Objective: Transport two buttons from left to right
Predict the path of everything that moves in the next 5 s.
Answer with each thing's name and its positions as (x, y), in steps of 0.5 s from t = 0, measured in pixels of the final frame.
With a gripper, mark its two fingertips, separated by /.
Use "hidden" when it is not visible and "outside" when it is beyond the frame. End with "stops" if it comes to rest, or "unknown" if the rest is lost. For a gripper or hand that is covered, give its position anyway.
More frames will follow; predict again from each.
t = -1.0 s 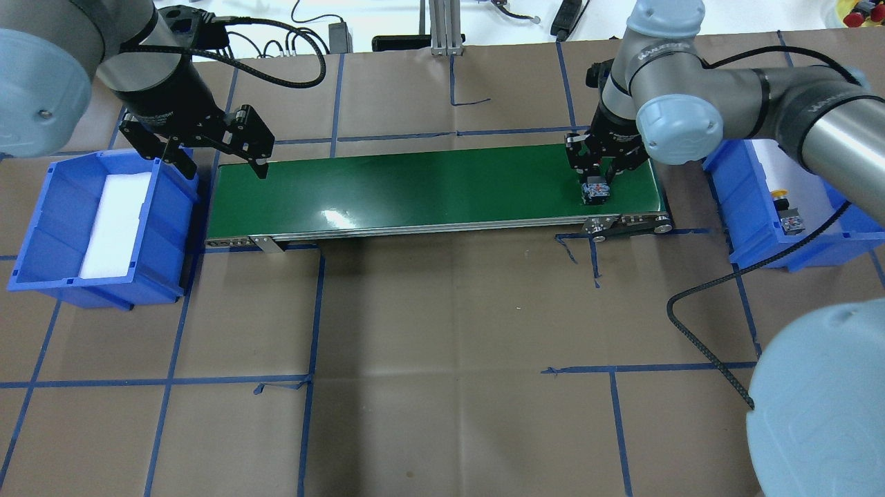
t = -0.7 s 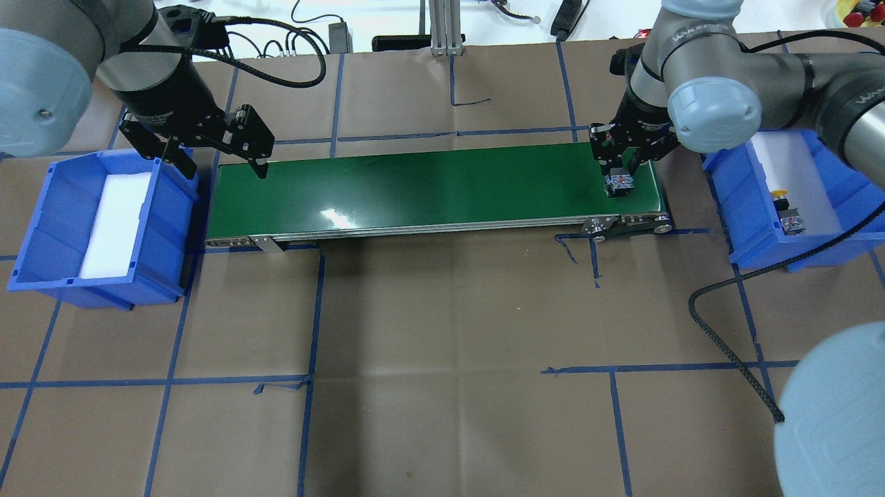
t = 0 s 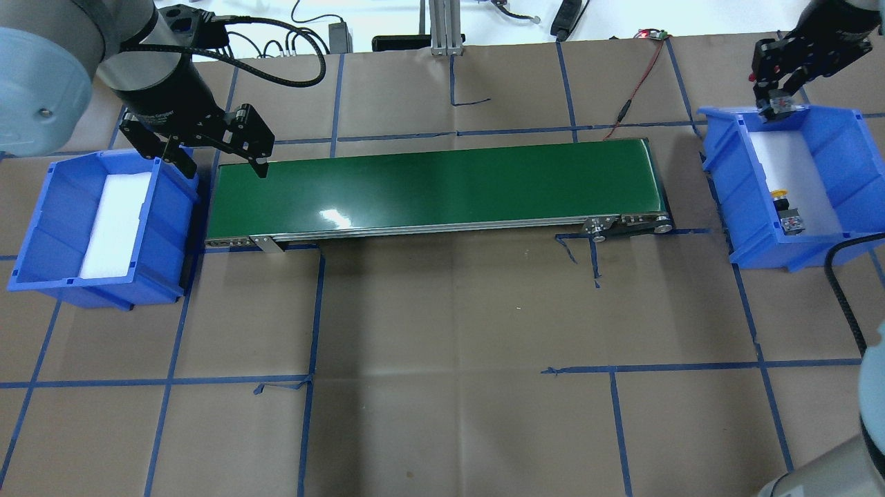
red-capped push button: (772, 97) (812, 111) (795, 138) (781, 154) (770, 159) stops
robot's right gripper: (756, 96)/(782, 94) (807, 106)/(831, 104) (787, 134)/(810, 134) (772, 155)/(793, 155) (760, 152)/(792, 154) (764, 135)/(814, 137) (772, 84)/(830, 81) (666, 51)/(728, 43) (620, 114)/(690, 112) (629, 163)/(705, 160) (627, 139)/(702, 136)

